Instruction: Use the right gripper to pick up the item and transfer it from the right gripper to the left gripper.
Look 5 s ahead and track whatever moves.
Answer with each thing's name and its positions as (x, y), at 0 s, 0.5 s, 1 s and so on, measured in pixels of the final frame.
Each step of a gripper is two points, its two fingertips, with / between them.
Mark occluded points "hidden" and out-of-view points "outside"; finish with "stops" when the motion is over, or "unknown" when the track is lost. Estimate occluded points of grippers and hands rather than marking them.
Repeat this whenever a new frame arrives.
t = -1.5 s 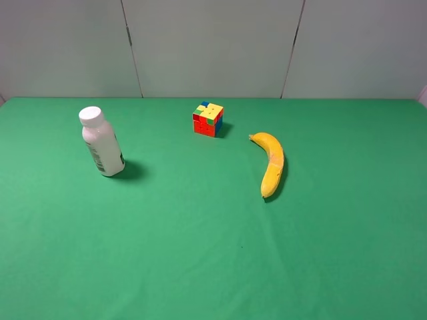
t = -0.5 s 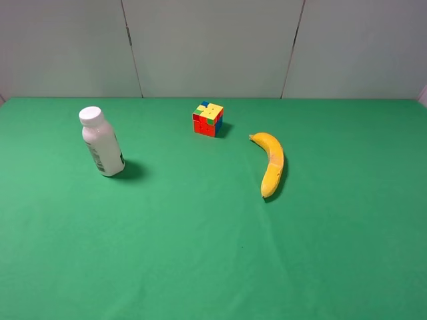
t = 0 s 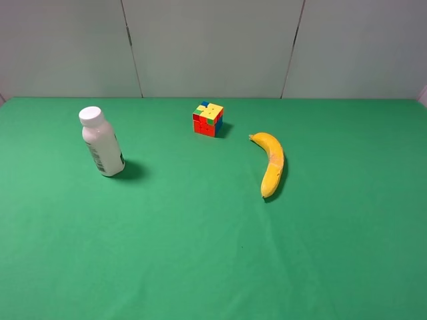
yellow banana: (273, 162) (273, 162) (273, 162) (273, 162) (273, 162) (273, 162) (273, 162) (268, 161) (263, 160) (264, 158) (274, 138)
right gripper: outside outside (326, 159)/(388, 155) (291, 171)/(350, 165) (279, 179)/(332, 171) (268, 186)/(316, 176) (257, 193)/(301, 182) (262, 192)/(294, 183) (267, 190)/(287, 184) (270, 187)/(288, 181) (280, 170)/(300, 164)

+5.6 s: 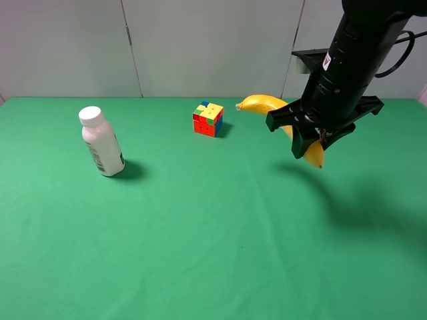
yellow banana: (288, 123) (251, 145) (214, 167) (199, 166) (193, 149) (192, 150) (187, 147) stops
left gripper: outside outside outside outside (18, 178)/(3, 118) (69, 170)/(46, 111) (89, 167)/(70, 110) (105, 161)/(88, 106) (122, 162)/(106, 109) (138, 166)/(122, 114) (146, 164)/(132, 116)
right gripper: (297, 158)/(322, 151) (269, 183)/(292, 170) (243, 207)/(263, 192) (234, 206)/(253, 191) (230, 189)/(249, 174) (230, 189)/(249, 174) (225, 186)/(244, 172) stops

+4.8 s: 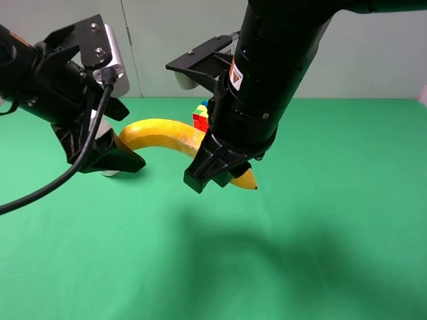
yellow banana: (186, 147) (186, 147) (187, 147) (187, 147) (190, 156) (191, 160) stops
left gripper: (145, 163)/(129, 113) (147, 166)/(135, 120) (157, 158)/(145, 127) (159, 154)/(146, 129) stops
right gripper: (223, 187)/(242, 173) (222, 187)/(241, 174) (223, 189)/(241, 175) (223, 189)/(242, 175) (211, 195)/(252, 161) (218, 188)/(268, 152) (239, 172)/(286, 149) (263, 155)/(308, 145) (383, 188)/(426, 170) outside outside

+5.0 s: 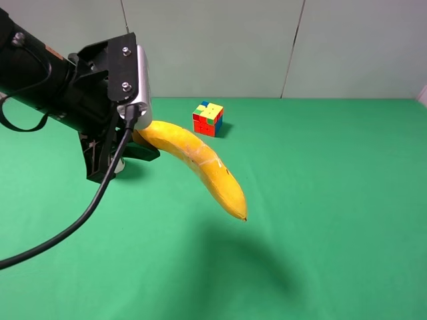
yellow banana: (191, 161) (191, 161) (191, 161) (186, 139) (170, 101) (123, 56) (56, 34) (10, 90) (3, 113) (21, 143) (30, 159)
left gripper: (159, 155)/(147, 130) (159, 155)/(147, 130) (159, 155)/(147, 130) (152, 140)/(138, 118) (136, 115)/(119, 96) (95, 83)/(75, 65) (39, 63)/(21, 38) outside outside (15, 185)/(0, 177) (18, 190)/(1, 183)

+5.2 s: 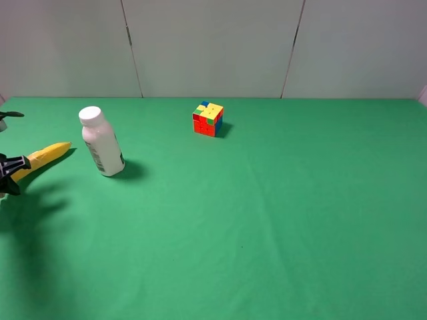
yellow banana: (32, 163) (26, 165) (36, 164) (54, 161) (58, 165) (59, 169) stops
left gripper: (20, 194)/(2, 186) (22, 196)/(3, 189) (32, 194)/(13, 187) (47, 191)/(29, 186) (58, 185)/(25, 194) (63, 169)/(11, 195) (49, 147)/(2, 174) (37, 135)/(0, 161) outside outside outside

